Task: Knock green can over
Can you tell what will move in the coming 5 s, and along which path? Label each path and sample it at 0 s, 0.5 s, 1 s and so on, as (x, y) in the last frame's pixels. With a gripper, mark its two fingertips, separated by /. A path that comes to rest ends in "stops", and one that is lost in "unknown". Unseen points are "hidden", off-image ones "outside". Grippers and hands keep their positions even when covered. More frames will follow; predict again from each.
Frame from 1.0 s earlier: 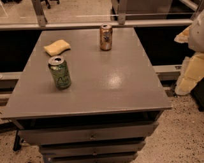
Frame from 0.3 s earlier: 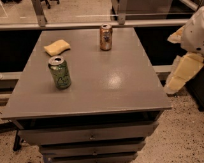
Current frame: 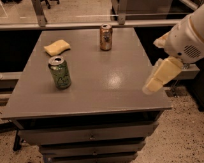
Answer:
green soda can: (60, 72) (60, 72) (60, 72) (60, 72) (60, 72) (60, 72) (60, 72) (60, 72) (60, 72) (59, 67) (60, 59)
robot gripper with yellow fingers: (146, 91)/(155, 43) (113, 93)/(133, 52) (99, 93)/(123, 54) (92, 91)/(117, 53) (82, 92)/(106, 55) (65, 94)/(89, 58) (53, 95)/(76, 60) (47, 89)/(72, 56) (41, 83)/(67, 52) (42, 72)/(69, 44) (47, 54)/(75, 28)

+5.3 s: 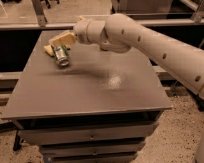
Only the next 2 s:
green soda can: (61, 54) (77, 49) (94, 45) stops
robot gripper with yellow fingers: (51, 42)/(79, 18) (58, 40)/(86, 15) (67, 46)/(95, 22) (77, 56)/(106, 30) (87, 65)/(118, 37)

